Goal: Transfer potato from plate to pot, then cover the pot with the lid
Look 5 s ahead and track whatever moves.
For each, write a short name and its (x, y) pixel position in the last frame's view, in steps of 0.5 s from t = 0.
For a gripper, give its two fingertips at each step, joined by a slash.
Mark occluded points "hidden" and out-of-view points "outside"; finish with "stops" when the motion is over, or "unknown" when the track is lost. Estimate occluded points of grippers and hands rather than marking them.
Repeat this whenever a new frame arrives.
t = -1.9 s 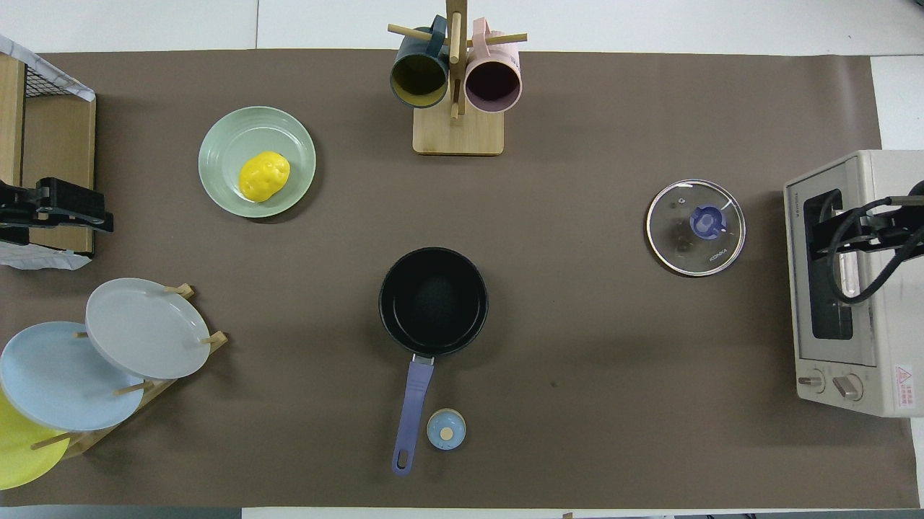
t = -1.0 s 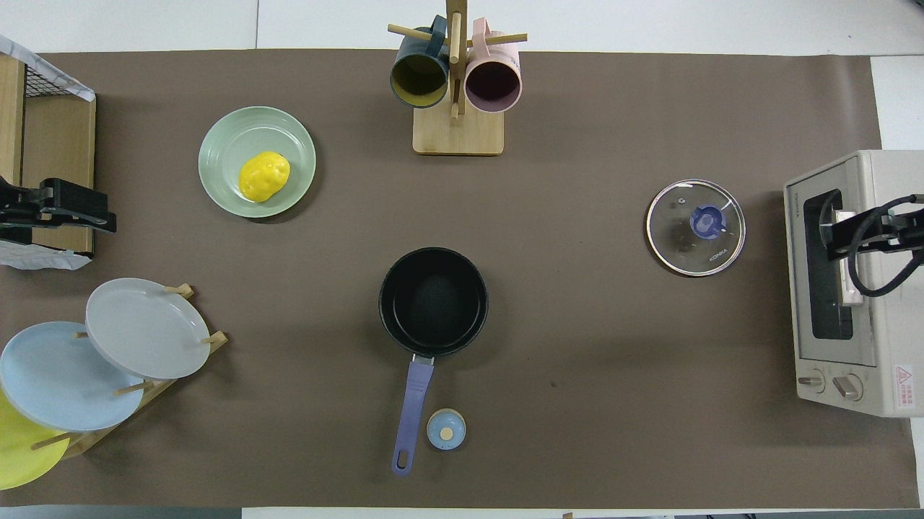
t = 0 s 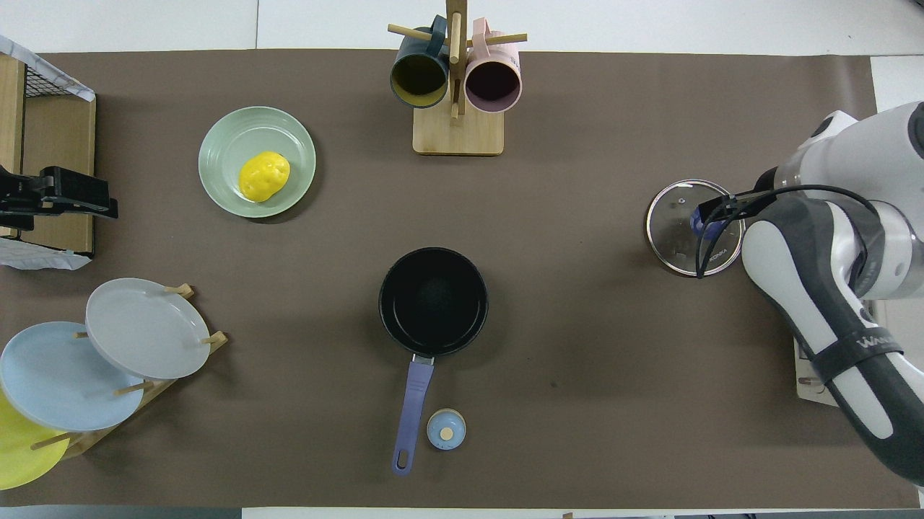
yellow potato: (264, 176) (264, 176) (264, 176) (264, 176) (264, 176) (264, 176) (264, 176) (263, 175) (260, 174) (241, 167) (305, 222)
glass lid with blue knob: (696, 228) (696, 228) (696, 228) (696, 228) (696, 227) (699, 220) (700, 218) (679, 221) stops
robot's left gripper: (108, 207)/(28, 219) (153, 215)/(80, 222) (200, 217)/(136, 214) (243, 208)/(189, 194) (258, 188)/(208, 172) (279, 176)/(234, 155) (283, 167)/(240, 143) (281, 176)/(243, 152) (276, 173)/(249, 157) (250, 154)/(217, 143) (275, 172)/(234, 175)
robot's right gripper: (761, 207)/(706, 216) (741, 213)/(688, 220) (733, 215)/(682, 222) (730, 215)/(680, 223) (721, 216)/(684, 223) (727, 204)/(690, 213) (734, 197)/(693, 209) (704, 202)/(662, 214) stops

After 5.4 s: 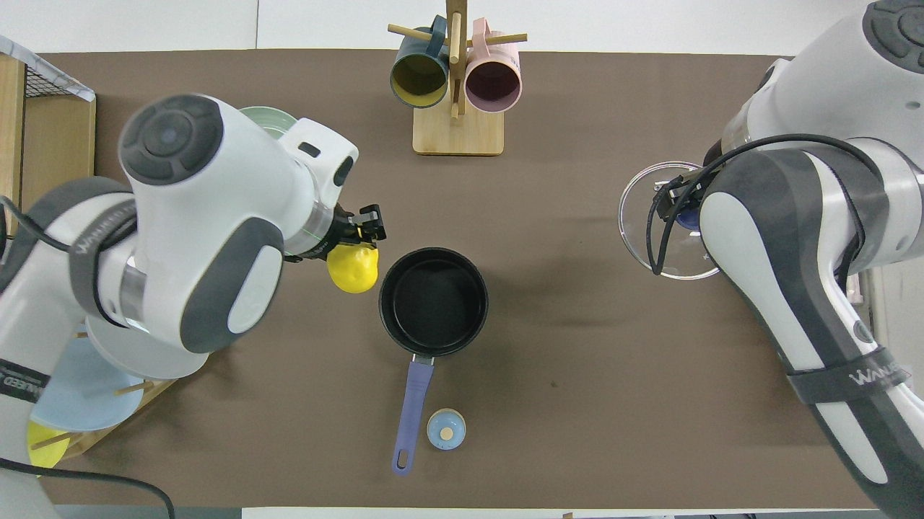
yellow potato: (352, 264) (430, 322) (440, 326) (439, 324) (437, 320) (435, 317) (435, 317) (435, 317) (435, 317) hidden hidden
glass lid with blue knob: (677, 221) (677, 221) (677, 221) (671, 222) (670, 222) (666, 222) (652, 226) (627, 232) (511, 259) hidden (435, 296)
robot's left gripper: (369, 239)/(330, 250) (444, 299)/(409, 310) (455, 305)/(422, 316) (453, 305)/(420, 315) (453, 304)/(421, 311) (458, 305)/(414, 309) (452, 295)/(398, 302) (401, 261)/(339, 272) (255, 231)/(187, 237) (159, 222)/(93, 224) (142, 222)/(76, 224)
robot's right gripper: (707, 201)/(665, 213) (707, 201)/(665, 213) (707, 202)/(665, 213) (700, 203)/(658, 214) (698, 203)/(656, 214) (696, 204)/(655, 215) (694, 204)/(653, 215) (662, 212)/(619, 221) (509, 264)/(463, 267) (454, 293)/(411, 296) (449, 293)/(408, 295)

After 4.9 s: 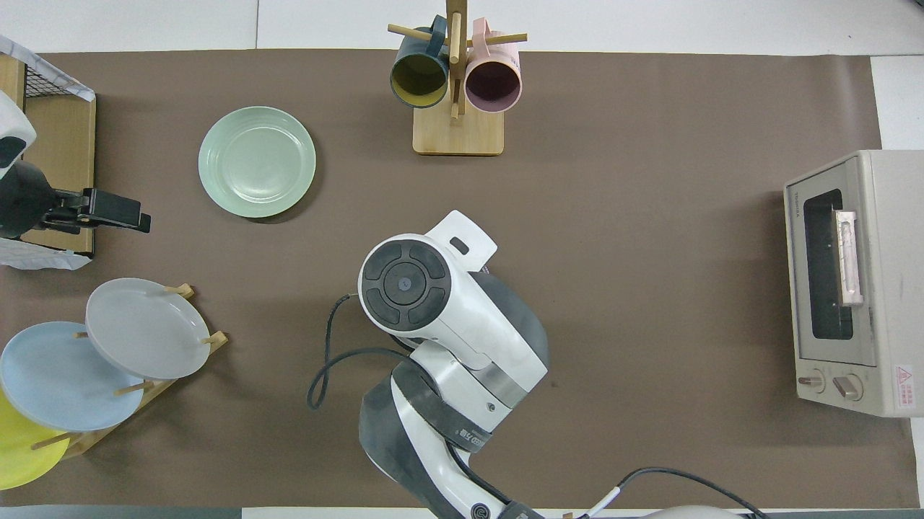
robot's left gripper: (142, 222)/(76, 224) (137, 221)/(71, 224) (113, 220)/(39, 220) (84, 236)/(3, 235) (96, 224)/(16, 225) stops
robot's right gripper: (452, 289)/(411, 291) (443, 304)/(402, 307) (448, 301)/(408, 302) (448, 299)/(408, 301) (448, 298)/(407, 300) (448, 297)/(408, 298) (449, 296)/(409, 298) (449, 295)/(409, 298) (459, 296)/(402, 300) (496, 263)/(434, 263) (653, 224)/(580, 221)

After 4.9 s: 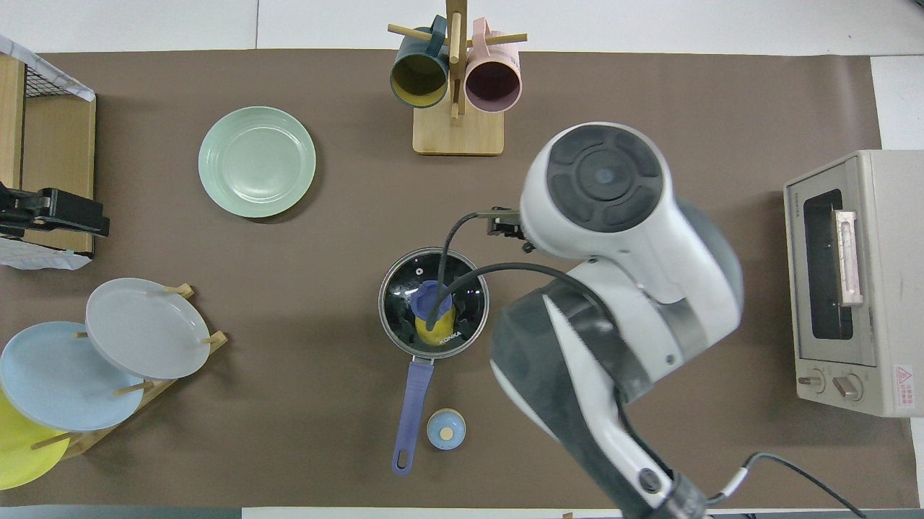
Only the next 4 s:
robot's right gripper: (587, 232)/(519, 228) (826, 242)/(738, 245) (852, 238)/(768, 240) (879, 245)/(793, 242) (895, 247)/(810, 241) (912, 248)/(828, 241) (907, 252)/(825, 245) (897, 257)/(815, 252) (896, 260)/(814, 254)

